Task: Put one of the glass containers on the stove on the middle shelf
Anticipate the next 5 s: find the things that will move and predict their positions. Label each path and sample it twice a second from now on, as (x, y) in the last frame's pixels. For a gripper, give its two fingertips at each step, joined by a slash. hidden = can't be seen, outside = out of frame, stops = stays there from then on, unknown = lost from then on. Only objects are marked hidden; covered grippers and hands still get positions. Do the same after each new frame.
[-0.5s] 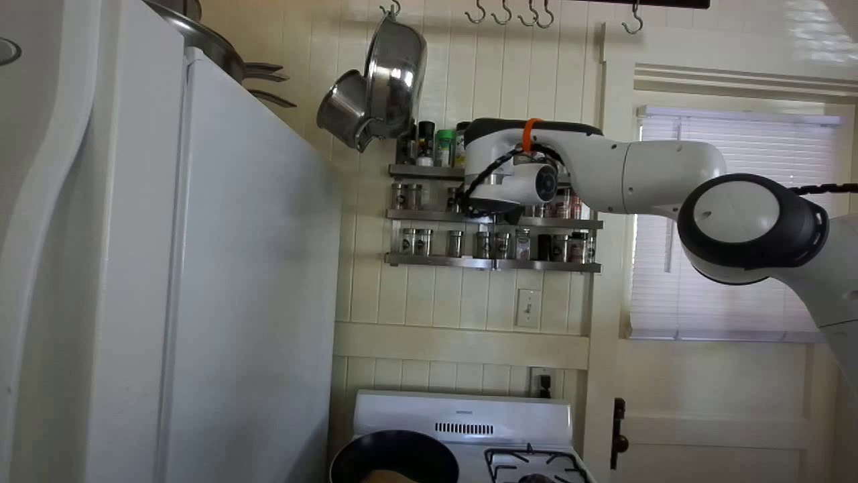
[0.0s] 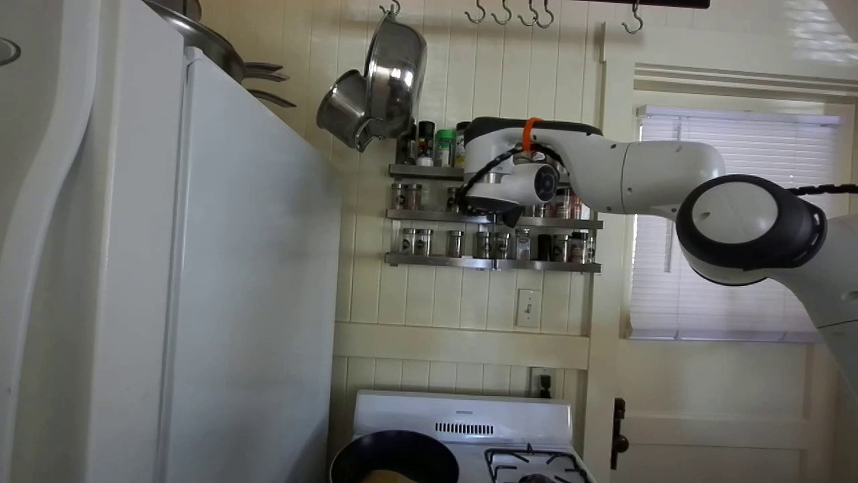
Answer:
gripper: (465, 181)/(458, 196) (469, 187)/(460, 200) (479, 185)/(467, 195) (482, 184)/(468, 191) (482, 183)/(467, 188) (483, 183)/(468, 187) (490, 186)/(467, 189) (493, 198)/(465, 200) (495, 202)/(466, 204) (506, 197)/(476, 200) (507, 198)/(473, 195)

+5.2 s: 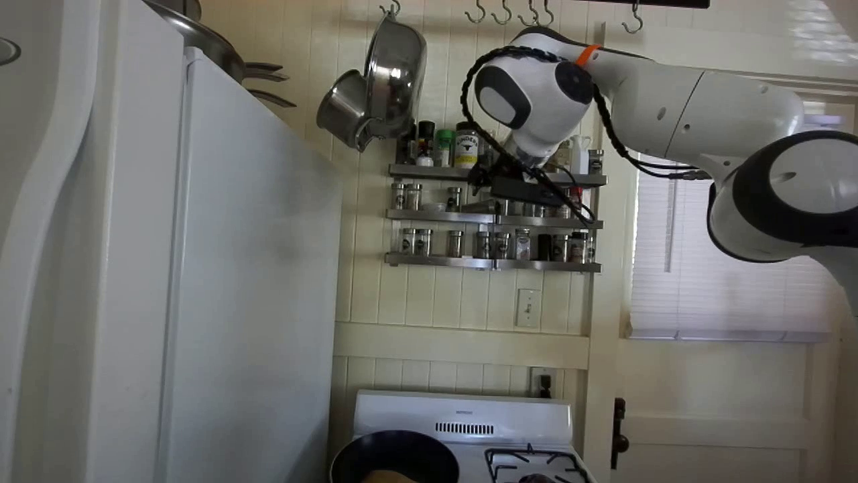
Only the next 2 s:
gripper: (511, 199)/(477, 193) (550, 208)/(515, 193) (584, 231)/(550, 210) stops

